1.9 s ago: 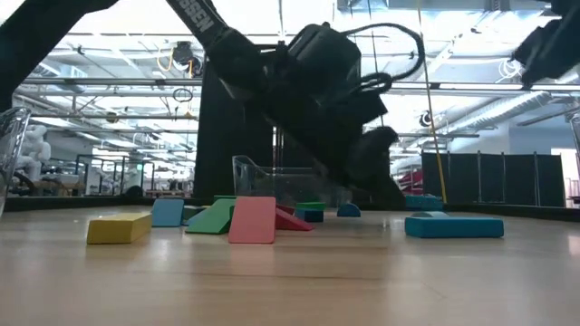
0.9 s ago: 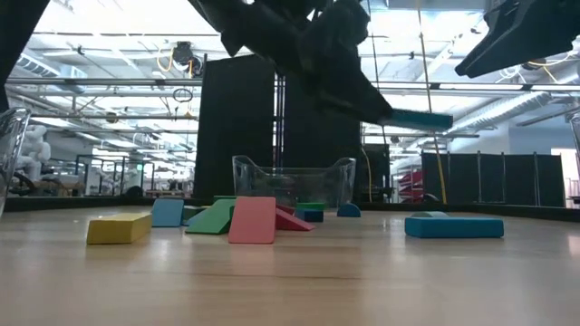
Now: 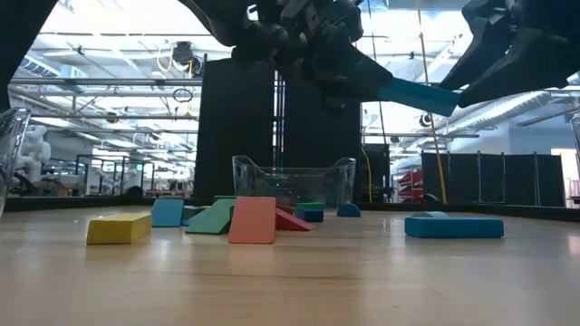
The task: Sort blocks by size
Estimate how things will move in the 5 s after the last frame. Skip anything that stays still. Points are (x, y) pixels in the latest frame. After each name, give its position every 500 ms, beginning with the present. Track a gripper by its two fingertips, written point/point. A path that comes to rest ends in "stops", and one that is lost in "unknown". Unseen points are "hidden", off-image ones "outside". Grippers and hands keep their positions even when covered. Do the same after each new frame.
teal rectangular block: (418, 95) (413, 98) (414, 91) (432, 57) (428, 62) (446, 55) (502, 58) (546, 66) hidden hidden hidden
robot's left gripper: (392, 79)/(391, 67) (389, 86)/(390, 75) (391, 80)/(391, 68) (404, 51)/(403, 36) (398, 65)/(397, 50) (389, 83)/(388, 65) (377, 116)/(381, 104) (383, 112)/(387, 102) (385, 129)/(389, 122) (388, 128)/(392, 120) (391, 124)/(394, 117)
robot's right gripper: (451, 99)/(438, 88) (448, 82)/(439, 70) (450, 80)/(442, 67) (441, 66)/(437, 56) (440, 64)/(439, 60) (453, 45)/(451, 43) (512, 58)/(507, 61) outside outside outside outside

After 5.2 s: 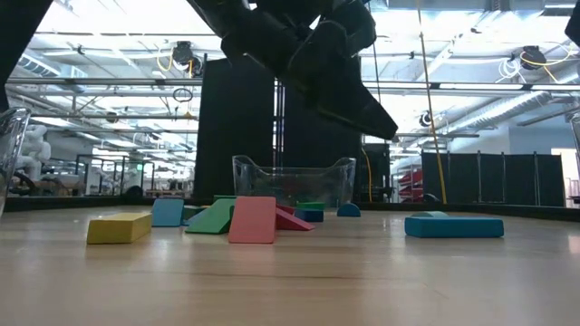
teal rectangular block: (454, 227) (454, 227) (460, 225) (466, 223) (467, 223) (462, 221) (439, 173) (387, 94) (344, 59) (335, 54) (334, 49)
robot's left gripper: (395, 121)/(397, 114) (430, 160)/(437, 156) (417, 194)/(439, 196) (428, 196)/(446, 198) (432, 208)/(446, 211) (433, 210)/(438, 210) (415, 173)/(419, 172) (373, 84)/(375, 81) (327, 50)/(328, 47) (321, 54)/(322, 50) (324, 46)/(325, 43)
robot's right gripper: outside outside outside outside outside outside (513, 20)/(508, 26) (463, 1)/(459, 4) (397, 6)/(396, 13) (364, 20)/(364, 41) (357, 37)/(355, 50)

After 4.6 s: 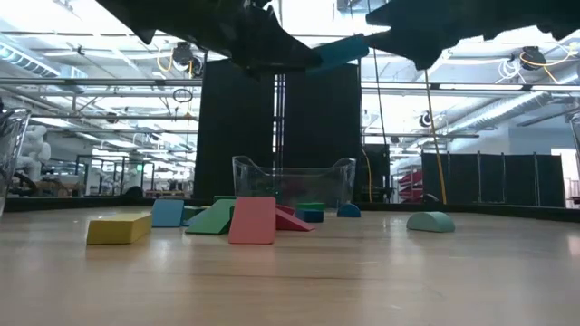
teal rectangular block: (334, 54) (334, 48) (334, 46) (338, 43) (368, 51) (446, 47) (534, 21) hidden hidden hidden hidden
robot's left gripper: (321, 54)/(322, 51) (324, 45)/(325, 42) (324, 46)/(324, 43) (316, 68)/(317, 62) (302, 73)/(303, 66) (298, 80)/(299, 73) (298, 80)/(299, 74) (298, 80)/(299, 74) (296, 83)/(296, 77) stops
robot's right gripper: (365, 23)/(363, 43) (354, 44)/(352, 56) (350, 42)/(349, 45) (350, 39)/(349, 43) (381, 45)/(380, 49) (457, 37)/(455, 43) (546, 6)/(541, 15) outside outside outside outside

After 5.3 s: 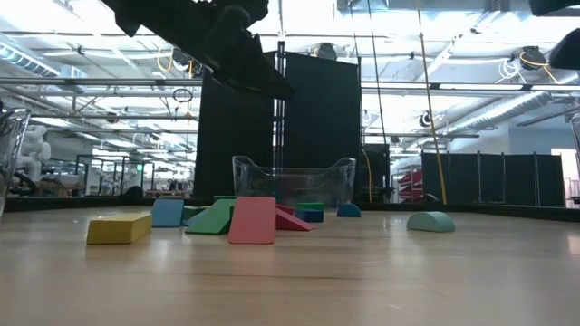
dark blue rectangular block: (309, 216) (309, 216) (309, 216) (309, 216) (309, 216) (309, 216) (309, 216) (310, 215) (312, 215) (312, 204) (318, 129)
robot's left gripper: (294, 86)/(296, 82) (290, 92)/(292, 89) (285, 101)/(285, 100) (270, 140)/(264, 143) (290, 174)/(280, 180) (315, 195)/(294, 206) (314, 206)/(289, 215) (306, 204)/(291, 208) (302, 202)/(294, 205) (299, 197)/(293, 199) (318, 114)/(311, 107)
robot's right gripper: outside outside/(465, 9) (432, 41)/(433, 47) (423, 42)/(420, 49) (428, 44)/(425, 51) (439, 51)/(434, 59) (440, 52)/(435, 60) (440, 52)/(435, 60) (443, 57)/(438, 64) (451, 93)/(448, 95) (435, 108)/(426, 111)

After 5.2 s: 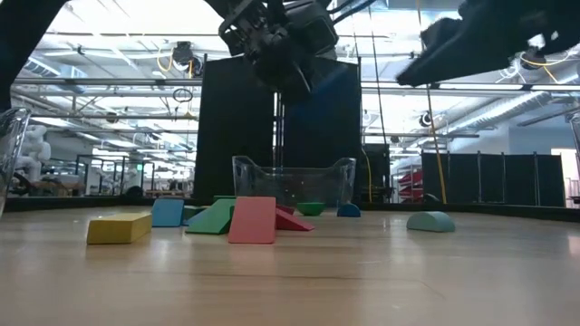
dark blue rectangular block: (322, 94) (324, 97) (325, 96) (348, 109) (368, 93) (439, 53) (536, 33) hidden hidden hidden hidden
robot's left gripper: (316, 97)/(308, 87) (318, 101)/(309, 91) (319, 100)/(311, 91) (322, 99)/(314, 90) (304, 120)/(296, 111) (281, 126)/(273, 117) (270, 140)/(263, 133) (267, 140)/(260, 132) (268, 146)/(262, 140) (255, 138)/(249, 134) (250, 90)/(244, 85)
robot's right gripper: (408, 83)/(398, 83) (358, 91)/(352, 84) (346, 91)/(340, 87) (342, 87)/(341, 86) (360, 65)/(359, 64) (434, 25)/(431, 27) (541, 10)/(532, 18) outside outside outside (556, 2)/(535, 22)

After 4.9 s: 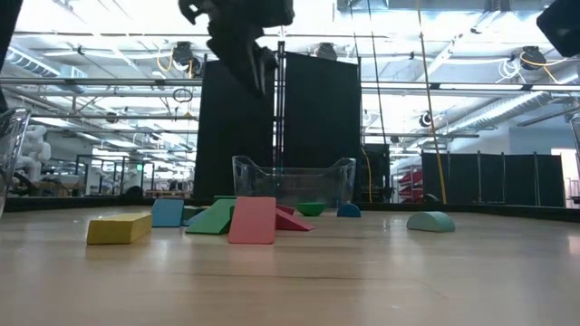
green rectangular block: (216, 207) (216, 207) (216, 207) (216, 207) (216, 207) (217, 206) (226, 198) (235, 190) (268, 138) (278, 116) (285, 107)
red wooden block: (277, 211) (277, 211) (277, 211) (277, 211) (277, 211) (279, 211) (289, 211) (298, 212) stops
robot's left gripper: (259, 88)/(254, 82) (231, 139)/(227, 136) (206, 171)/(203, 170) (195, 174)/(188, 175) (200, 194)/(183, 199) (201, 202)/(178, 209) (196, 204)/(185, 208) (210, 190)/(203, 193) (260, 135)/(255, 131) (261, 124)/(256, 115) (268, 117)/(264, 106)
robot's right gripper: outside/(549, 21) (496, 9)/(487, 23) (453, 33)/(451, 42) (442, 57)/(441, 63) (437, 48)/(435, 55) (437, 49)/(435, 56) (437, 49)/(435, 56) (434, 58)/(433, 64) (378, 67)/(375, 65) (334, 86)/(327, 76) (316, 90)/(305, 77)

